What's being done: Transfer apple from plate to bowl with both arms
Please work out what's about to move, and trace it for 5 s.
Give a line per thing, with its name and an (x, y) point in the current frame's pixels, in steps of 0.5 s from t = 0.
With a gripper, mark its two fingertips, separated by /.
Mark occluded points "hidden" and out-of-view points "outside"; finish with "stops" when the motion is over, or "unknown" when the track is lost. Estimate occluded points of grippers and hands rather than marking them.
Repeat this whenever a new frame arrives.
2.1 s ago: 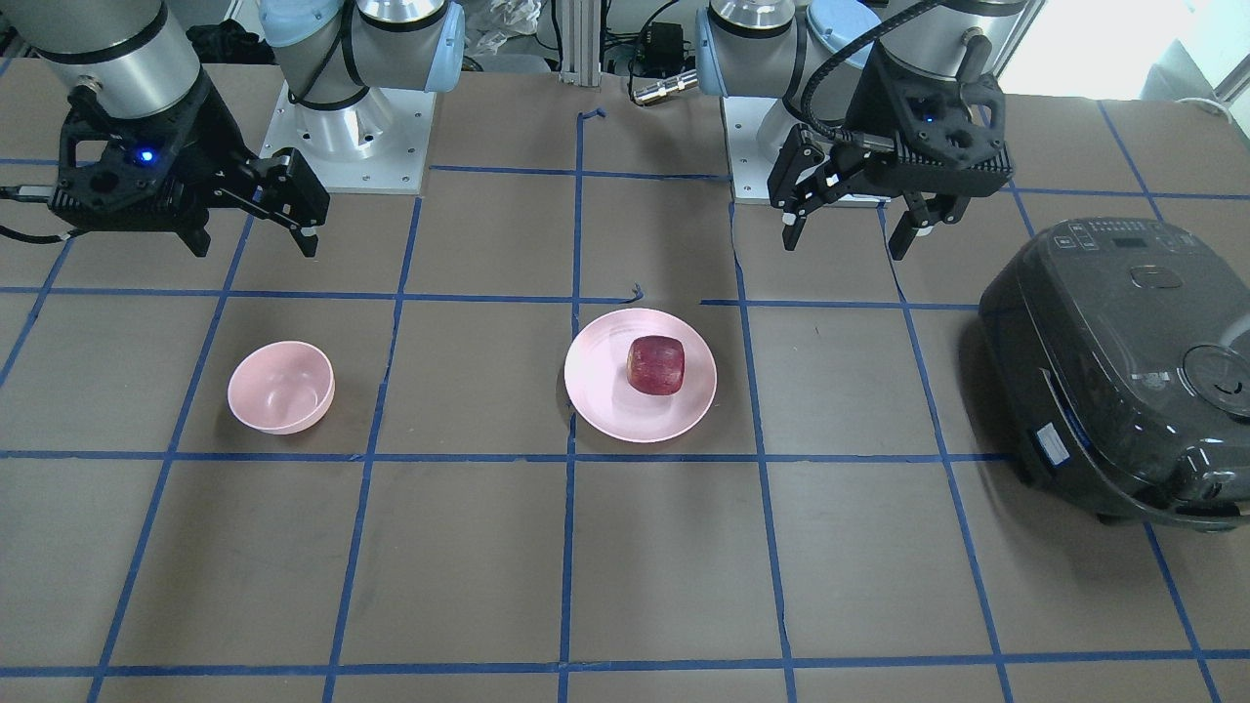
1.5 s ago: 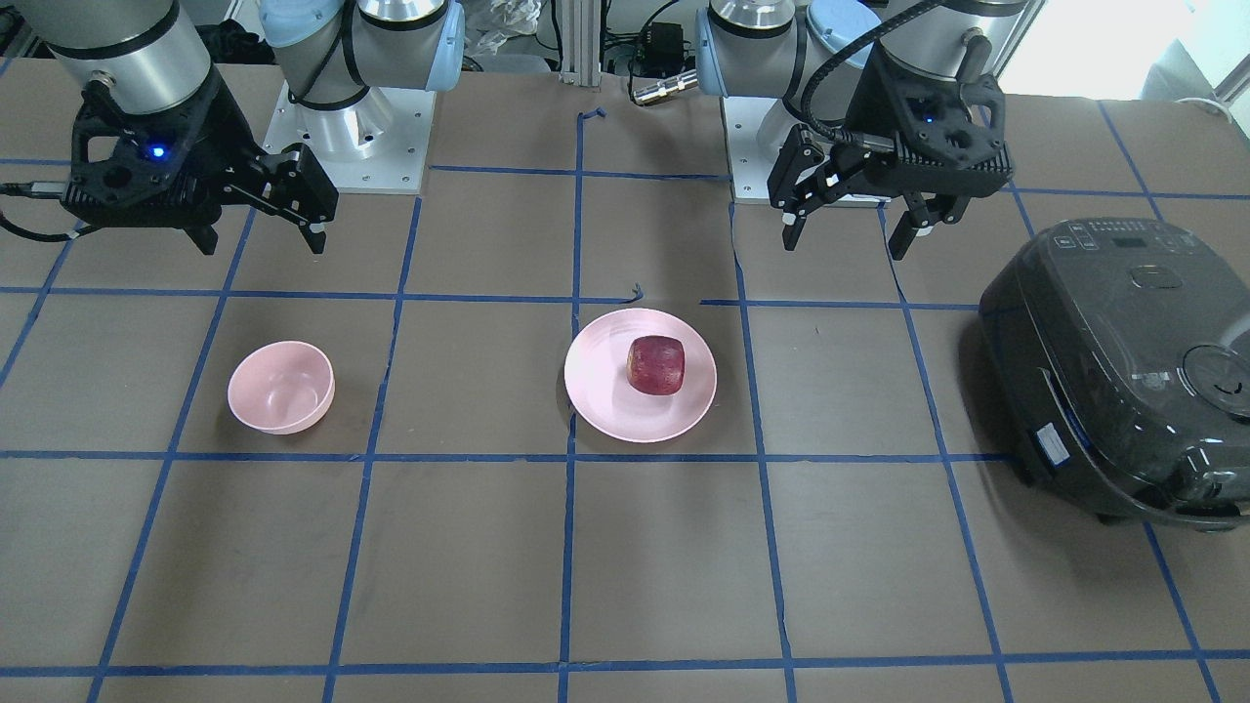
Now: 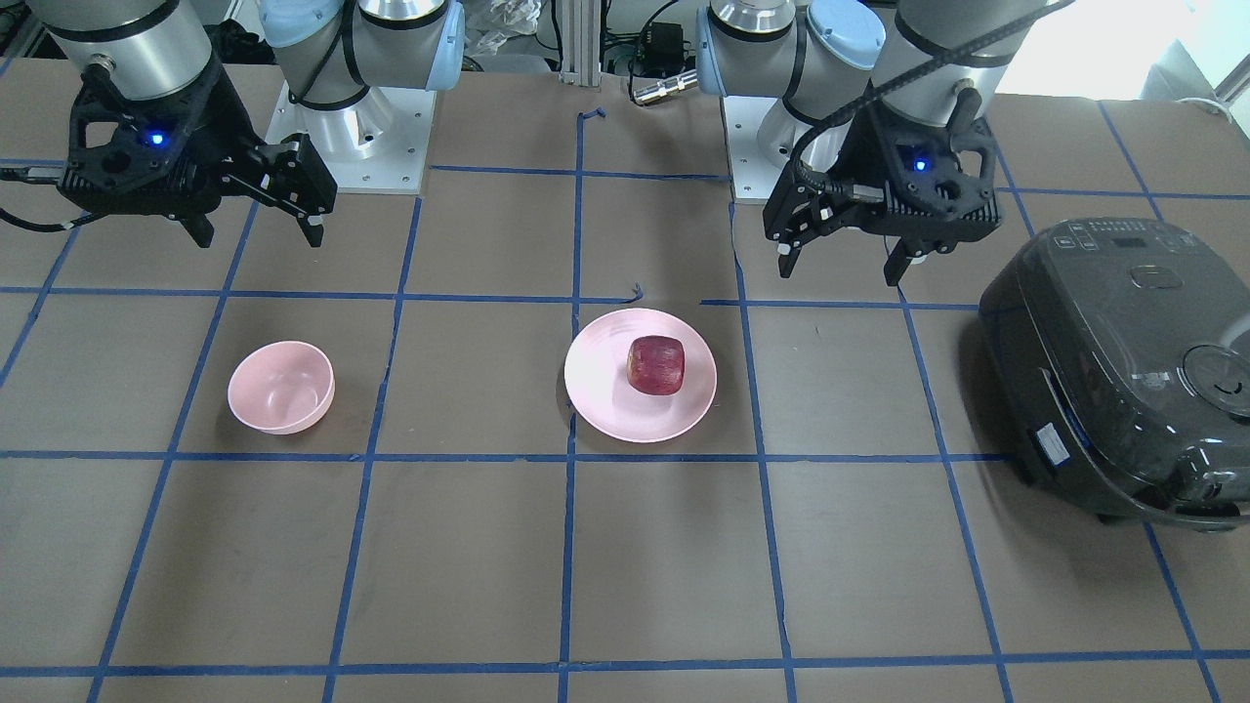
small pink bowl: (281, 387) (281, 387) (281, 387) (281, 387) (281, 387) (285, 387) (296, 387) (312, 386) (363, 377) (415, 369) (463, 362)
robot's left gripper: (885, 281)/(790, 274) (776, 331)/(690, 331) (714, 367)/(640, 368) (693, 382)/(626, 381) (685, 392)/(620, 389) (678, 399)/(626, 396) (693, 399)/(634, 397) (709, 395)/(647, 395) stops
robot's right gripper: (312, 242)/(209, 241) (311, 242)/(208, 241) (274, 283)/(174, 281) (197, 343)/(109, 343) (233, 389)/(158, 389) (256, 406)/(195, 405) (239, 406)/(232, 406) (272, 404)/(269, 404) (382, 393)/(379, 393) (421, 379)/(417, 380) (421, 383)/(417, 384)

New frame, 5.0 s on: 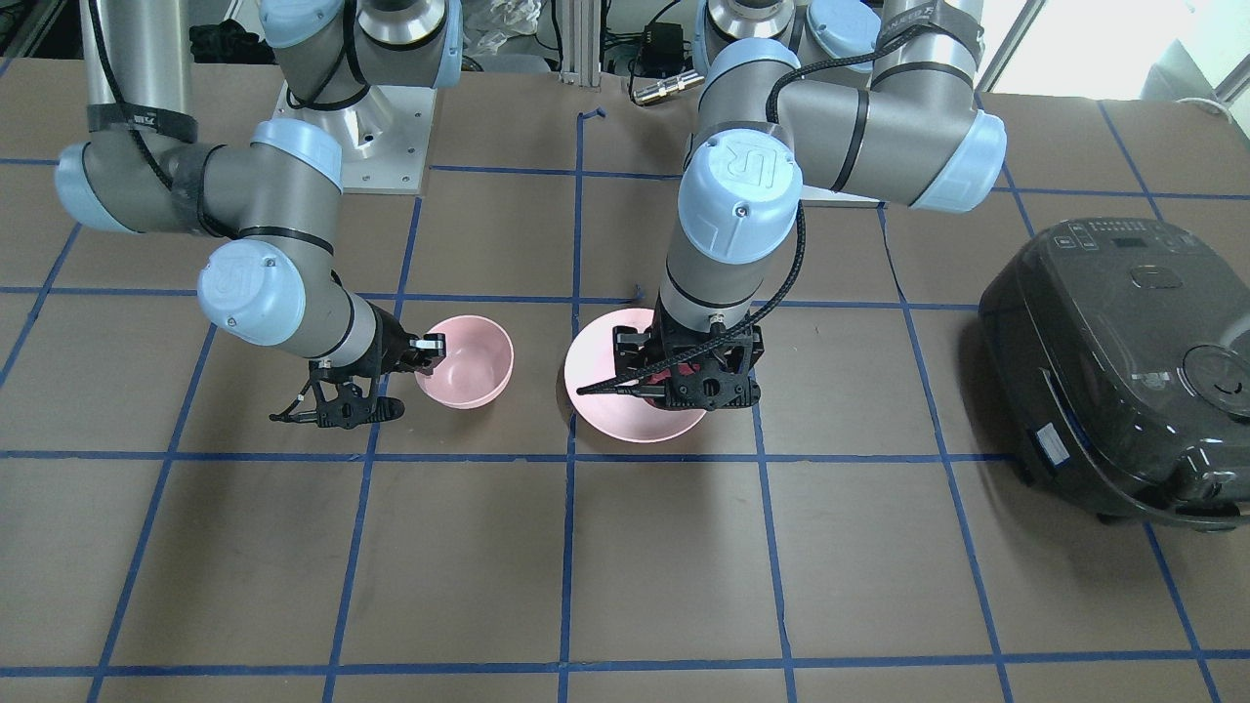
red apple: (674, 377) (644, 377) (609, 376) (517, 358) (464, 352) (466, 364) stops
robot's left gripper: (703, 396)/(642, 398) (695, 397)/(635, 401) (613, 384)/(552, 393) (516, 366)/(459, 379) (485, 364)/(431, 377) (485, 372)/(432, 385) (492, 370)/(421, 385) (515, 367)/(437, 378) (568, 308)/(481, 303) (703, 239)/(610, 226) (851, 232)/(755, 226)
robot's right gripper: (421, 383)/(417, 383) (430, 389)/(394, 391) (352, 384)/(276, 380) (259, 365)/(172, 354) (215, 354)/(121, 337) (204, 352)/(107, 335) (198, 337)/(99, 321) (214, 320)/(111, 306) (264, 301)/(159, 292) (314, 285)/(208, 281) (327, 282)/(223, 280)

